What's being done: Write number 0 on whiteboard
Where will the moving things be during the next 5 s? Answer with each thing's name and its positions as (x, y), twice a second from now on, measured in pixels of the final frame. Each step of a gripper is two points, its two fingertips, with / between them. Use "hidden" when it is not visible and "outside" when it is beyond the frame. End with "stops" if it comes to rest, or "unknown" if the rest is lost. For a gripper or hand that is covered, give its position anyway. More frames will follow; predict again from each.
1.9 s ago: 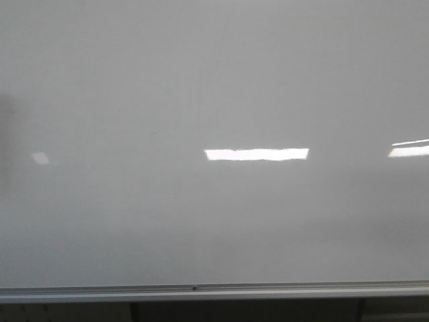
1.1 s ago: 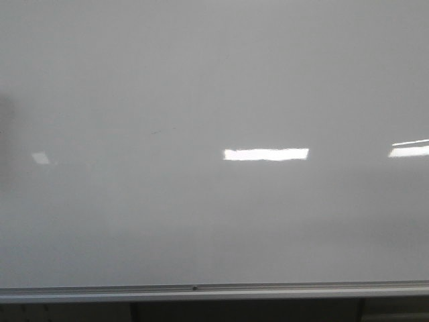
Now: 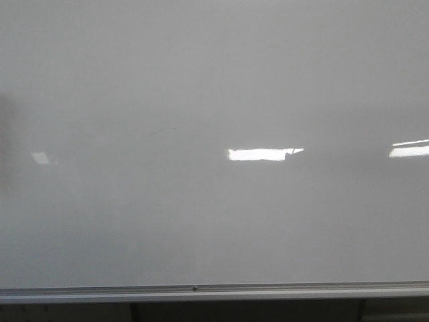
white marker with black tip and taped body: hidden hidden hidden hidden hidden hidden hidden (16, 159) (135, 184) (164, 171) (196, 166)
left gripper: outside outside outside outside outside outside outside (34, 178)/(19, 199) (129, 226)/(126, 216) (150, 228)/(152, 212) (167, 230)/(175, 208)

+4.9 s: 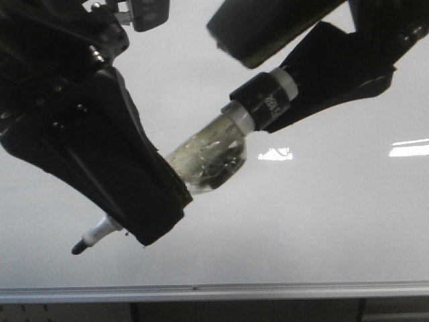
white marker with black tip and taped body: (186, 162) (227, 180) (268, 199) (333, 207) (420, 136) (385, 40) (340, 11) (328, 18) (325, 27) (336, 53) (354, 48)
left gripper: (166, 230)/(173, 209) (171, 229)/(181, 205) (176, 229)/(188, 201) (180, 228)/(194, 197) (178, 224)/(192, 195) (175, 220)/(189, 193) stops
right gripper: (229, 48)/(263, 115) (267, 89)/(289, 129) (304, 130)/(315, 142) (334, 162)/(335, 153) outside outside outside outside (331, 7)/(349, 5) (338, 30)/(355, 27) (353, 23)/(370, 19)

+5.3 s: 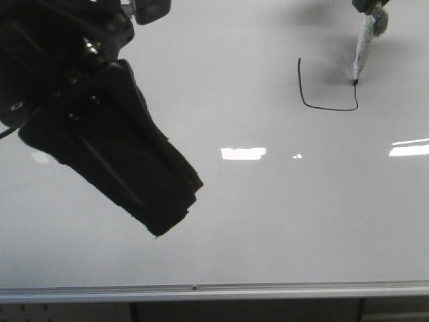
white marker with black tip and taped body: (365, 36) (348, 19) (328, 15) (306, 23) (299, 30) (278, 40) (235, 53) (220, 59) (145, 92) (49, 104) hidden
left gripper: (177, 219)/(190, 193) (177, 219)/(190, 193) (177, 219)/(190, 193) (181, 216)/(193, 190) (200, 201)/(210, 174) (229, 167)/(227, 159) (274, 105)/(245, 145) (270, 109)/(250, 137) (161, 161)/(160, 151) (58, 150)/(47, 154) outside

